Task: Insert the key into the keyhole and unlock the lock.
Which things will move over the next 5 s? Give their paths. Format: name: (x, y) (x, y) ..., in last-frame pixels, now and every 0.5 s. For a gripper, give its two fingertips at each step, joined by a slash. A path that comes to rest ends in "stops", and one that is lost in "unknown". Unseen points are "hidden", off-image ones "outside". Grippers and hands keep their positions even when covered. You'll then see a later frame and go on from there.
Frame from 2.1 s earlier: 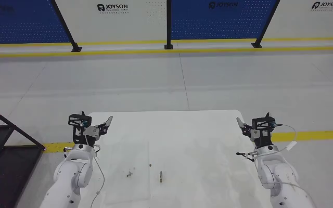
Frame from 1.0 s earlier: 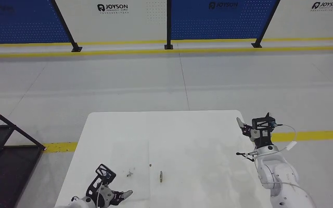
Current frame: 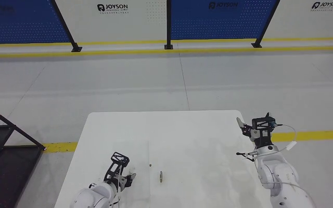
small silver key: (130, 174) (130, 174) (130, 174) (130, 174) (130, 174) hidden hidden hidden (132, 165) (126, 165) (119, 165)
robot's left gripper: (121, 168)/(138, 176) (123, 169)/(136, 175) (124, 168)/(137, 174) (126, 169)/(137, 175) (126, 172)/(135, 177) (126, 171)/(135, 176) (129, 172)/(132, 173) (130, 170)/(131, 170) (133, 162)/(133, 162) (111, 164)/(112, 164) (112, 164)/(112, 164)
robot's right gripper: (236, 119)/(269, 116) (236, 119)/(269, 116) (236, 119)/(269, 116) (236, 119)/(269, 116) (236, 119)/(269, 116) (236, 119)/(269, 116) (236, 119)/(269, 116) (236, 119)/(269, 116) (236, 119)/(269, 116) (223, 133)/(256, 123) (171, 194)/(190, 166)

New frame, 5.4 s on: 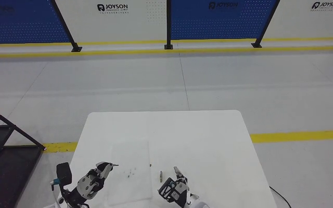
small silver key: (113, 165) (113, 165) (113, 165) (119, 165) (121, 165) (124, 164) (131, 163) (136, 162) (138, 162) (141, 161) (142, 160)
brass padlock: (161, 177) (161, 177) (160, 176) (168, 164) (170, 160) (168, 155) (164, 156) (161, 158) (159, 158) (157, 158) (155, 158)
robot's left gripper: (112, 164)/(112, 164) (112, 164)/(112, 164) (112, 164)/(112, 164) (117, 163)/(117, 163) (117, 163)/(118, 163) (119, 162)/(119, 162) (127, 161)/(127, 161) (134, 161)/(134, 162) (137, 161)/(137, 161) (138, 159)/(137, 159) (138, 158)/(138, 158)
robot's right gripper: (158, 192)/(178, 168) (153, 186)/(170, 167) (159, 176)/(159, 175) (168, 159)/(168, 159) (168, 159)/(168, 159) (169, 150)/(169, 150) (159, 157)/(160, 156) (158, 155)/(158, 154) (155, 154)/(155, 154) (153, 156)/(154, 155) (153, 156)/(153, 156)

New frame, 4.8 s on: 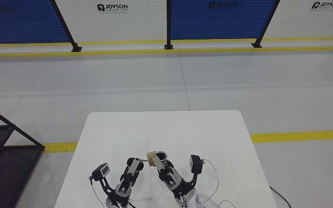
small silver key: (143, 161) (141, 159) (142, 157) (144, 157) (145, 156) (146, 156) (147, 157) (148, 160) (150, 163) (150, 165) (149, 166)
robot's left gripper: (138, 159)/(138, 159) (136, 156)/(136, 156) (137, 155)/(137, 155) (140, 155)/(140, 155) (139, 153)/(139, 153) (141, 154)/(141, 154) (144, 154)/(143, 155) (141, 153)/(136, 162) (142, 158)/(140, 163) (146, 163)/(145, 165) (146, 165)/(146, 166)
robot's right gripper: (153, 156)/(153, 155) (155, 154)/(155, 154) (158, 153)/(158, 153) (157, 150)/(157, 150) (157, 150)/(157, 150) (155, 151)/(156, 151) (154, 152)/(154, 151) (156, 153)/(156, 153) (158, 157)/(158, 157) (156, 158)/(156, 158) (154, 160)/(154, 159)

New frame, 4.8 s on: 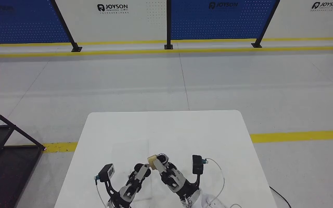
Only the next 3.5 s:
small silver key: (149, 165) (149, 167) (149, 168) (148, 168) (148, 166) (149, 170) (138, 193) (138, 189)
brass padlock: (156, 161) (155, 162) (154, 162) (154, 163) (155, 161) (154, 165) (137, 186) (137, 183)
robot's left gripper: (147, 165)/(147, 166) (145, 167)/(145, 167) (147, 169)/(147, 169) (147, 168)/(147, 168) (145, 168)/(146, 168) (106, 160)/(126, 185) (78, 161)/(97, 182) (78, 161)/(97, 182)
robot's right gripper: (154, 159)/(154, 159) (153, 160)/(153, 160) (152, 161)/(152, 160) (151, 161)/(151, 161) (151, 161)/(151, 161) (154, 158)/(154, 158) (134, 188)/(135, 188) (127, 191)/(147, 173)

